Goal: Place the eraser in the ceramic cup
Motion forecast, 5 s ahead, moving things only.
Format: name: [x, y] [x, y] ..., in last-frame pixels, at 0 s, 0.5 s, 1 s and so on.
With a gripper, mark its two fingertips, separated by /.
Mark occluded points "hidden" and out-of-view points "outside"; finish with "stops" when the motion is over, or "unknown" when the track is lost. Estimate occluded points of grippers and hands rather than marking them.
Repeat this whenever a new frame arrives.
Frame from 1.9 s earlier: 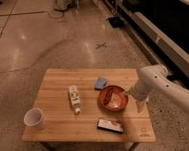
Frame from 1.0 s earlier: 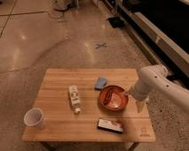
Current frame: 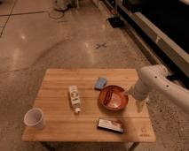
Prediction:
black and white eraser: [110, 126] [110, 126] [110, 126] [110, 126] [110, 126] [110, 126] [110, 126] [110, 126] [111, 126] [112, 127] [114, 128]
robot's right gripper: [135, 109]/[120, 93] [135, 109]/[120, 93] [140, 115]/[124, 98] [136, 130]/[121, 110] [125, 133]/[113, 112] [119, 132]/[109, 111] [116, 132]/[106, 112] [113, 132]/[103, 112] [115, 131]/[107, 113] [117, 125]/[114, 117] [122, 122]/[121, 121]

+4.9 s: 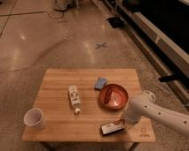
black and white eraser: [113, 128] [115, 128] [108, 120] [92, 115] [88, 115] [83, 111] [68, 102] [51, 97] [40, 97] [33, 97] [33, 97]
robot's right gripper: [122, 123]/[121, 121] [123, 121]/[122, 119] [115, 110]/[114, 109] [99, 104]/[98, 103] [97, 104]/[96, 102] [94, 101]/[93, 100] [75, 91]/[74, 90] [59, 86]/[58, 85] [48, 85]/[47, 84] [41, 85]/[39, 85] [39, 86]/[38, 85]

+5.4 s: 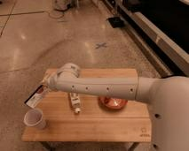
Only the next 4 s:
black and white eraser: [37, 96] [41, 97] [44, 101] [38, 102] [36, 103] [35, 103] [33, 103] [34, 109] [34, 119]
robot's right gripper: [43, 85]/[42, 84] [49, 86]/[48, 85] [51, 89]/[50, 88] [46, 90]/[45, 89] [42, 90]/[41, 90] [40, 90]/[39, 89] [44, 91]/[32, 87] [50, 96]/[28, 90] [48, 98]/[26, 93]

